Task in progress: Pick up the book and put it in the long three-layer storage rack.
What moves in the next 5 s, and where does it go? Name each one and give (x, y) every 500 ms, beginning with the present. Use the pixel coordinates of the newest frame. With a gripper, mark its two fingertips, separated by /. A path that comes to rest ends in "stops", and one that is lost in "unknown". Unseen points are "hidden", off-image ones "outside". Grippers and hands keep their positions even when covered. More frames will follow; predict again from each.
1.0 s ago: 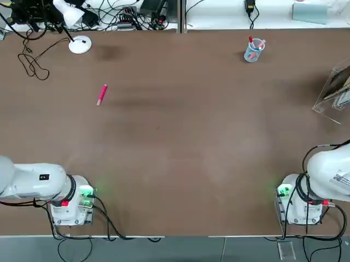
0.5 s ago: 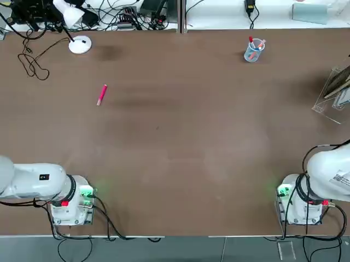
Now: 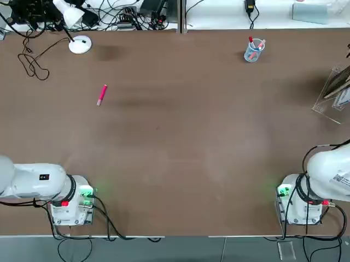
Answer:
right gripper: (347, 57)/(349, 60) (342, 53)/(349, 55) (339, 49)/(349, 51) (333, 46)/(348, 47) (324, 43)/(342, 44) (316, 40)/(334, 40) (307, 38)/(325, 38) (300, 35)/(317, 38) (286, 31)/(305, 32) (284, 24)/(305, 24) (292, 18)/(314, 16)

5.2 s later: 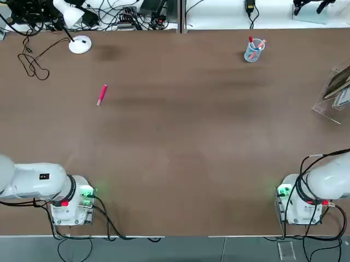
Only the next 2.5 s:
right gripper: (295, 15)/(318, 14) (301, 16)/(325, 14) (307, 17)/(331, 15) (311, 16)/(337, 14) (314, 16)/(340, 14) (312, 18)/(337, 16)

